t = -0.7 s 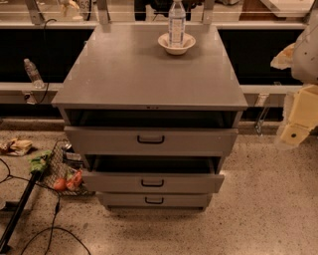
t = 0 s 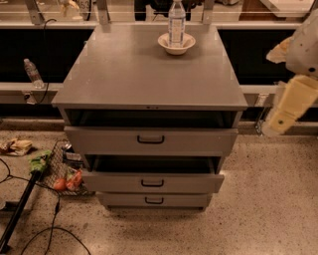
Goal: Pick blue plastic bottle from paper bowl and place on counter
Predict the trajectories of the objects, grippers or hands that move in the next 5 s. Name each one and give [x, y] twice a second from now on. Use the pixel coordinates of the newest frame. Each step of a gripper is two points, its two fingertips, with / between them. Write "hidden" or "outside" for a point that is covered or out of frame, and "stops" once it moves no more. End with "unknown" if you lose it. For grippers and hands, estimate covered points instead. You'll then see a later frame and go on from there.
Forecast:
clear blue plastic bottle: [177, 23] [177, 23] [177, 23] [177, 23] [177, 23] [177, 23] [177, 23] [177, 23] [174, 23] [171, 23] [169, 21]
robot gripper: [268, 133]/[270, 119] [239, 101]/[242, 88] [210, 68]/[215, 58] [203, 58]/[207, 49] [198, 55]/[202, 47] [182, 45]/[187, 36] [166, 35]/[172, 26] [157, 31]/[163, 23] [155, 28]/[162, 21] [157, 24]/[164, 18] [160, 19]/[166, 14]

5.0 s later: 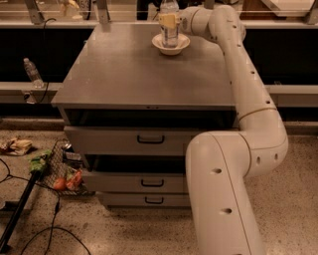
clear blue plastic bottle: [169, 21] [192, 12] [215, 4] [240, 4] [230, 18] [209, 31] [197, 37] [189, 43] [187, 47] [186, 50] [186, 50]
robot gripper: [160, 19]/[166, 14] outside outside outside outside [198, 31]/[203, 24] [187, 39]/[192, 32] [180, 47]/[184, 39] [176, 52]/[181, 43] [174, 58]/[178, 45] [185, 61]/[188, 45]

